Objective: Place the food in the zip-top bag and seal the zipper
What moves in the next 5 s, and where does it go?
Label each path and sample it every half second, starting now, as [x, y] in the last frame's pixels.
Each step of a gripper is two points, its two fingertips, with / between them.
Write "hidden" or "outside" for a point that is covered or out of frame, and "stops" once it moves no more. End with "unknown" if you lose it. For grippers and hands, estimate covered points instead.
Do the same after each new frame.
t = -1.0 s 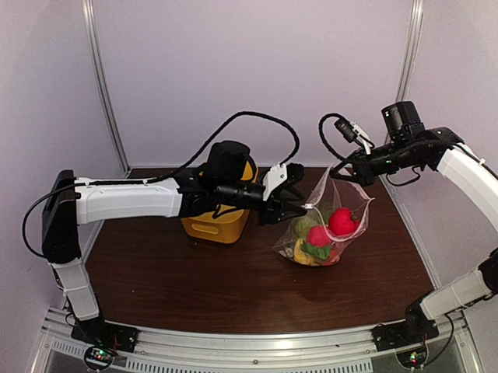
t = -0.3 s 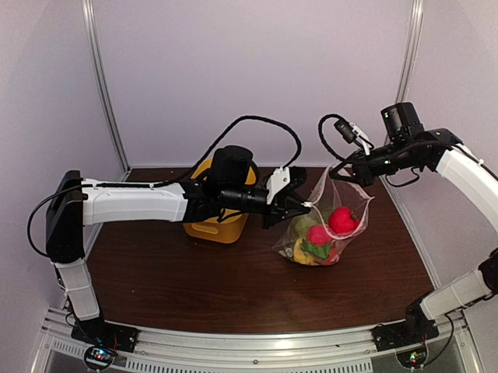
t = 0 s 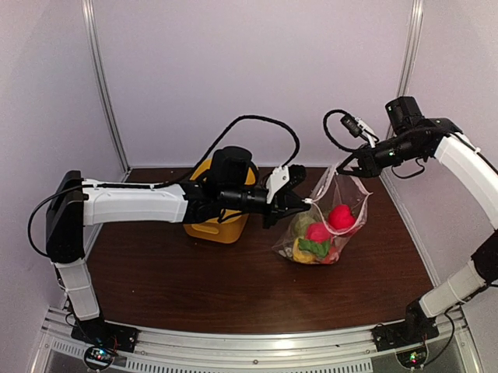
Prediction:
clear zip-top bag of toy food: [326, 222] [325, 224] [324, 225] [323, 224] [332, 218] [335, 215] [333, 216] [334, 216] [334, 216] [333, 217] [331, 219]
robot's left gripper: [309, 208]/[309, 208] [308, 212]/[308, 212] [306, 211]/[306, 211] [305, 210]/[305, 210] [303, 203]/[303, 203] [298, 195]/[298, 195] [304, 183]/[304, 183] [305, 185]/[305, 185] [306, 186]/[306, 186] [306, 185]/[306, 185] [304, 191]/[304, 191]
robot's right gripper: [339, 170]/[342, 168] [367, 202]/[368, 195] [373, 208]/[373, 196] [369, 213]/[369, 203] [377, 188]/[377, 187] [383, 189]/[384, 177] [344, 173]/[346, 154] [309, 174]/[312, 158] [301, 178]/[303, 168] [302, 178]/[303, 174] [307, 182]/[307, 180]

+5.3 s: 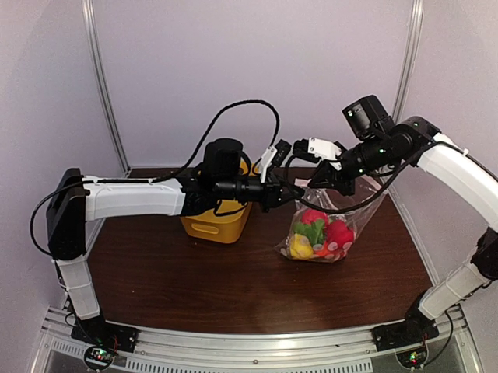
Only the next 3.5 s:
clear zip-top bag of toy food: [330, 221] [327, 215] [324, 214] [324, 214] [324, 214] [327, 197] [326, 200] [325, 238]
robot's left gripper: [303, 192]/[303, 192] [295, 186]/[295, 186] [290, 185]/[290, 185] [290, 185]/[290, 185] [289, 185]/[289, 185] [296, 147]/[296, 147] [288, 205]/[288, 205] [280, 188]/[291, 205]
robot's right gripper: [312, 184]/[312, 182] [329, 177]/[330, 175] [358, 176]/[358, 174] [373, 179]/[373, 177] [377, 180]/[377, 178] [368, 151]/[369, 150] [363, 204]/[364, 202] [361, 210]/[372, 184]

